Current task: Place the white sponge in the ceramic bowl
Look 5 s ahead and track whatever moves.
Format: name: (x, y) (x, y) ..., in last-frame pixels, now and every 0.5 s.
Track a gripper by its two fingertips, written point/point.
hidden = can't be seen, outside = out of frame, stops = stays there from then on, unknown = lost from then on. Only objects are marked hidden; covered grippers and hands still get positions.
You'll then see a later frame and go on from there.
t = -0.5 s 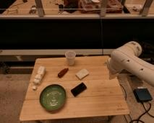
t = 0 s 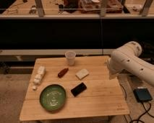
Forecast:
robot's right gripper: (110, 78)/(104, 64) (110, 78)/(104, 64) (110, 78)/(104, 64) (104, 74)/(98, 61) (102, 72)/(94, 59) (99, 70)/(91, 58) (97, 68)/(89, 56) (95, 68)/(87, 57) (94, 67)/(86, 57) (94, 67)/(86, 57) (91, 65)/(82, 57)

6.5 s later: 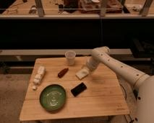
white sponge: (82, 74) (82, 74) (82, 74) (82, 74) (81, 74) (81, 73) (81, 73) (78, 75) (75, 76) (73, 78) (70, 79)
robot's right gripper: (88, 75)/(82, 68) (87, 75)/(79, 65) (87, 76)/(78, 66) (87, 78)/(78, 68) (85, 76)/(78, 68) (85, 76)/(78, 68) (84, 75)/(78, 68) (83, 73)/(80, 70) (82, 71)/(79, 68) (81, 69)/(78, 66) (72, 70)/(71, 69)

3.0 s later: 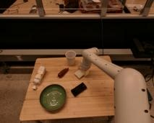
white sponge: (81, 73) (78, 75) (75, 76) (73, 78) (70, 79) (68, 81) (65, 83) (63, 84) (60, 86) (57, 87) (55, 89)
robot's right gripper: (84, 75)/(78, 68) (83, 73)/(80, 70) (82, 71)/(79, 68) (81, 69)/(78, 66) (72, 70)/(71, 69) (68, 75)/(67, 74) (63, 79)/(62, 78) (59, 81)/(59, 80) (57, 83)/(56, 83) (58, 85)/(53, 82) (58, 85)/(52, 82)

